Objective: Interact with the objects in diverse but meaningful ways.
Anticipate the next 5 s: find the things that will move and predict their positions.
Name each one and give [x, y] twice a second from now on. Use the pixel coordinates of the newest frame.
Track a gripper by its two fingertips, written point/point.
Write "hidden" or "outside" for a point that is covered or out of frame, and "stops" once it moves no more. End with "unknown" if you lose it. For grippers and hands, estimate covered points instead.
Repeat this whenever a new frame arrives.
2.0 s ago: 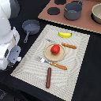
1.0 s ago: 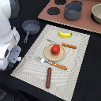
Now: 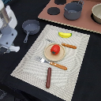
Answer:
white and blue toy fish: [9, 48] [20, 46] [32, 40] [45, 30] [53, 25] [59, 21] [60, 22] [58, 24] [56, 26] [55, 29] [54, 30]
gripper: [7, 49]/[9, 45] [17, 47]/[19, 42] [33, 38]/[34, 34] [46, 29]/[45, 25] [55, 23]/[54, 20] [61, 20]/[60, 17] [62, 20]/[61, 18] [59, 24]/[58, 22] [58, 26]/[57, 23] [56, 29]/[55, 26] [56, 31]/[54, 27]

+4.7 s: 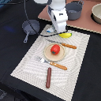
gripper: [56, 30]/[54, 27] [57, 32]/[54, 26] [60, 24]/[55, 17] [55, 15]/[50, 9] [44, 13]/[41, 6] [35, 14]/[35, 6] [29, 17]/[35, 10] [22, 21]/[32, 15] [18, 23]/[31, 19] [16, 26]/[28, 23] [17, 28]/[28, 24]

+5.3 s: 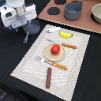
small gray frying pan: [31, 28] [31, 28] [31, 28] [31, 28] [30, 28] [30, 28] [31, 24] [32, 18] [39, 11] [47, 8] [53, 5]
gripper: [17, 29]/[29, 25] [18, 30]/[29, 26] [18, 30]/[29, 26] [17, 31]/[28, 27] [18, 31]/[26, 28] [21, 30]/[24, 29] [23, 28]/[23, 28] [23, 18]/[23, 18] [30, 11]/[30, 11] [39, 9]/[39, 9] [45, 7]/[45, 6]

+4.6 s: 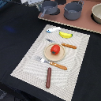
small gray frying pan: [49, 8] [54, 4] [56, 3] [56, 5] [55, 6] [54, 7] [54, 8] stops
gripper: [40, 9]/[40, 9] [46, 6]/[46, 6] [49, 5]/[49, 5] [49, 6]/[49, 6] [47, 7]/[48, 7] [47, 8]/[47, 8] [46, 8]/[49, 7] [44, 6]/[53, 2] outside outside [45, 3]/outside

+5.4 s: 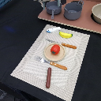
gripper: [45, 7]/[58, 4] [45, 11]/[58, 8] [45, 17]/[56, 11] [48, 20]/[57, 14] [51, 23]/[60, 16] [54, 24]/[61, 17] [56, 26]/[59, 18] [60, 31]/[63, 22] [63, 34]/[65, 25] [62, 38]/[65, 30] [63, 39]/[65, 30]

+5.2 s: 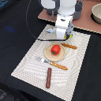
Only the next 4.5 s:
yellow toy banana: [66, 36] [66, 36] [68, 36] [70, 35] [66, 31] [56, 35] [46, 46] [38, 57] [36, 65] [35, 70]
gripper: [63, 39]/[65, 31] [64, 37]/[65, 35] [65, 36]/[66, 34] [67, 34]/[69, 32] [61, 29]/[64, 27] [51, 32]/[55, 30] [39, 42]/[44, 40] [34, 53]/[38, 51] [32, 61]/[36, 59] [31, 66]/[34, 65]

